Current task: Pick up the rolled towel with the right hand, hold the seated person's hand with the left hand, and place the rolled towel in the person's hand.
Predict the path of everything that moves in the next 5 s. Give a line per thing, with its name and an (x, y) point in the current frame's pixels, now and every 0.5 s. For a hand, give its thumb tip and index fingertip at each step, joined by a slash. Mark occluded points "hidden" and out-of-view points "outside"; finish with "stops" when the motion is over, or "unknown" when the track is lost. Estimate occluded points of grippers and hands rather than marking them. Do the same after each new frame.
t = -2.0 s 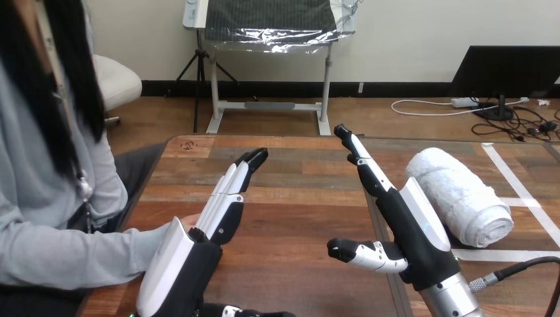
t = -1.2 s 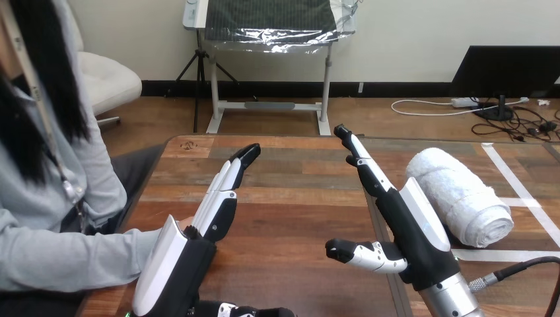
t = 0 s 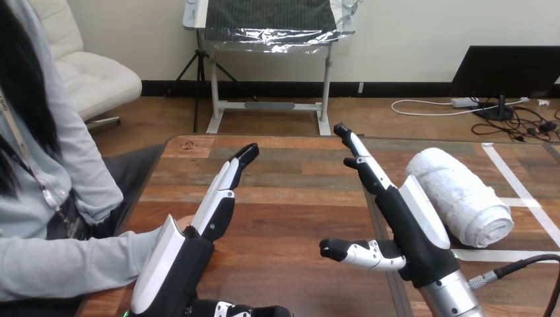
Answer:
left robot hand: (288, 313)/(256, 146) (290, 311)/(256, 147) (290, 310)/(257, 146) (289, 311)/(258, 147) (289, 312)/(258, 147) (289, 313)/(258, 148) (292, 315)/(265, 152) (294, 316)/(270, 156) (291, 316)/(270, 156) (278, 316)/(259, 153) (273, 316)/(256, 157)
right robot hand: (322, 248)/(338, 127) (330, 230)/(356, 117) (340, 197)/(388, 86) (362, 150)/(420, 57) (383, 104)/(452, 29) (404, 57)/(484, 0) (408, 45)/(485, 0) (409, 60)/(479, 5) (419, 92)/(490, 57) (428, 101)/(498, 82) (421, 103)/(490, 84)

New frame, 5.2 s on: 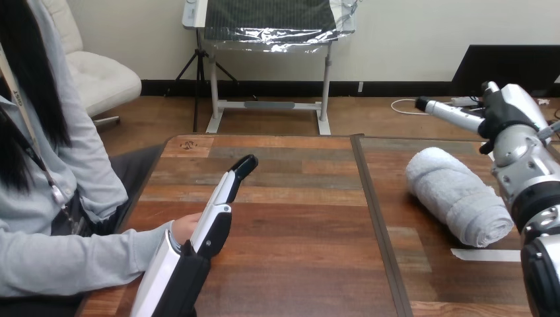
left robot hand: (271, 316)/(255, 158) (269, 316)/(252, 161) (269, 316)/(252, 165) (269, 316)/(252, 168) (265, 316)/(249, 170) (258, 316)/(242, 171) (250, 316)/(234, 171) (246, 316)/(230, 171) (251, 316)/(234, 170) (258, 316)/(242, 166) (263, 316)/(247, 163)
right robot hand: (418, 103)/(487, 85) (410, 117)/(478, 98) (403, 136)/(470, 112) (392, 161)/(455, 134) (387, 175)/(448, 145) (386, 178)/(447, 147) (385, 180)/(446, 148) (386, 181)/(447, 148) (387, 179)/(449, 147) (387, 177)/(449, 147) (392, 169)/(454, 142)

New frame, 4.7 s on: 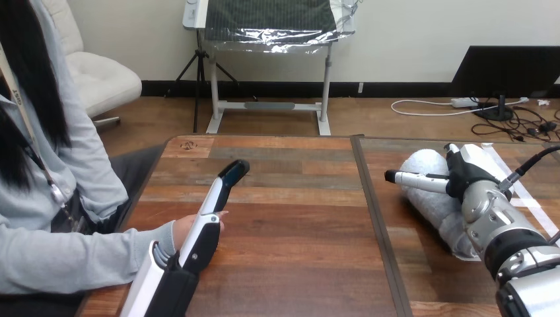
left robot hand: (262, 316)/(246, 164) (263, 316)/(248, 162) (265, 316)/(250, 160) (267, 316)/(252, 158) (268, 316)/(253, 158) (270, 316)/(255, 159) (269, 316)/(254, 159) (269, 316)/(254, 159) (266, 316)/(250, 161) (260, 316)/(242, 173) (253, 316)/(234, 186)
right robot hand: (388, 176)/(449, 147) (396, 165)/(457, 139) (403, 153)/(465, 131) (411, 142)/(473, 123) (418, 121)/(479, 106) (425, 101)/(484, 88) (429, 92)/(487, 81) (432, 83)/(490, 73) (435, 80)/(489, 73) (439, 78)/(489, 76) (421, 117)/(466, 114)

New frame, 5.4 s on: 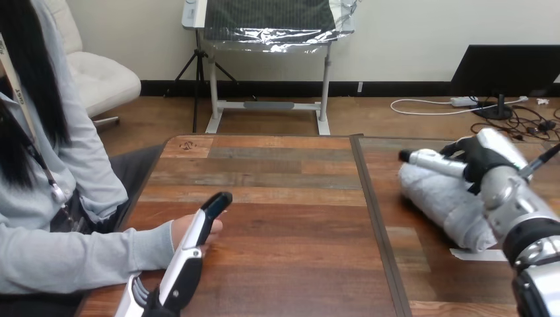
rolled white towel: (452, 200) (450, 200) (447, 202) (440, 205) (434, 207) (427, 211) (416, 216) (406, 220) stops
left robot hand: (248, 316)/(228, 196) (250, 316)/(231, 206) (250, 316)/(232, 212) (244, 316)/(226, 217) (240, 316)/(221, 211) (246, 316)/(229, 195) (258, 316)/(242, 177) (265, 316)/(251, 164) (269, 316)/(254, 159) stops
right robot hand: (402, 156)/(443, 151) (397, 166)/(448, 142) (392, 177)/(437, 148) (392, 190)/(422, 160) (394, 197)/(412, 168) (385, 199)/(401, 171) (371, 200)/(385, 174) (358, 203)/(370, 176) (357, 209)/(365, 179) (358, 211)/(365, 177) (359, 208)/(368, 167)

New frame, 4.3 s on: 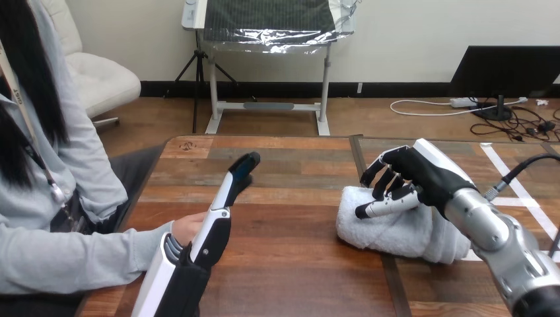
left robot hand: (271, 316)/(256, 156) (268, 316)/(252, 156) (266, 316)/(248, 157) (263, 316)/(245, 158) (263, 316)/(244, 157) (264, 316)/(247, 150) (264, 316)/(248, 148) (265, 316)/(248, 149) (265, 316)/(248, 150) (263, 316)/(247, 152) (263, 316)/(246, 157)
right robot hand: (358, 213)/(364, 181) (359, 209)/(367, 171) (359, 205)/(370, 161) (360, 202)/(372, 153) (362, 201)/(370, 152) (364, 201)/(370, 150) (370, 196)/(374, 145) (375, 191)/(380, 141) (377, 188)/(382, 138) (381, 181)/(388, 130) (384, 174)/(394, 123)

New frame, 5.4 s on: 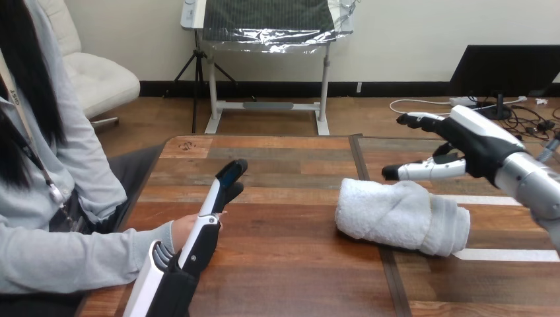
rolled white towel: (403, 217) (403, 217) (403, 217) (400, 219) (400, 219) (399, 219) (399, 221) (403, 220) (403, 216) (397, 210) (391, 205)
left robot hand: (262, 316)/(244, 163) (261, 316)/(242, 166) (261, 316)/(242, 166) (259, 316)/(241, 171) (256, 316)/(237, 174) (255, 316)/(237, 178) (256, 316)/(238, 179) (256, 316)/(239, 176) (255, 316)/(240, 176) (253, 316)/(241, 181) (250, 316)/(243, 186)
right robot hand: (384, 173)/(399, 120) (372, 190)/(387, 136) (357, 223)/(374, 170) (351, 228)/(374, 179) (351, 232)/(374, 180) (354, 234)/(380, 182) (358, 235)/(387, 184) (362, 230)/(395, 182) (362, 219)/(403, 179) (360, 205)/(405, 176) (358, 191)/(407, 174)

